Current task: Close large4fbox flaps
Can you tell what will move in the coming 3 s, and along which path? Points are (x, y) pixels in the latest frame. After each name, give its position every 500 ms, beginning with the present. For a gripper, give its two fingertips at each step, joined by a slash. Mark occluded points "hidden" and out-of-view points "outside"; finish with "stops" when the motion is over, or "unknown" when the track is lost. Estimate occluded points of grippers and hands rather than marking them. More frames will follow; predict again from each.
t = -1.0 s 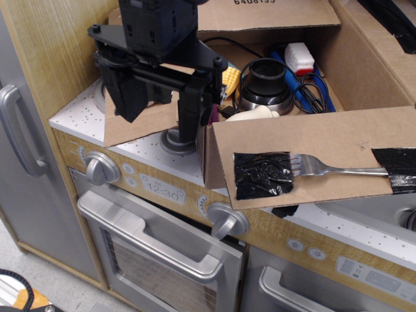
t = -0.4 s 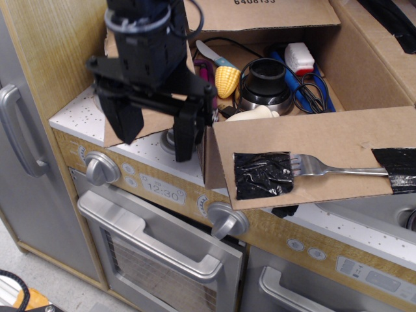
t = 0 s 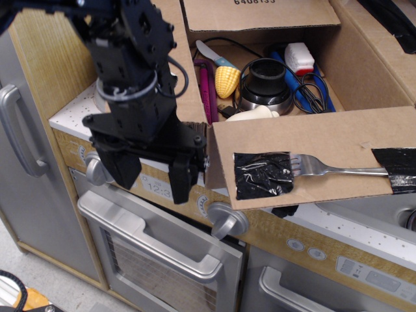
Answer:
cardboard box flap with taped fork: (323, 157) (323, 157) (323, 157) (330, 140) (332, 92) (321, 66) (310, 69)
black robot gripper: (128, 189)/(180, 203) (143, 214)/(195, 225) (169, 221)/(219, 228) (181, 200)/(230, 207) (179, 133)/(228, 142) (178, 95)/(223, 106) (177, 75)/(217, 94)

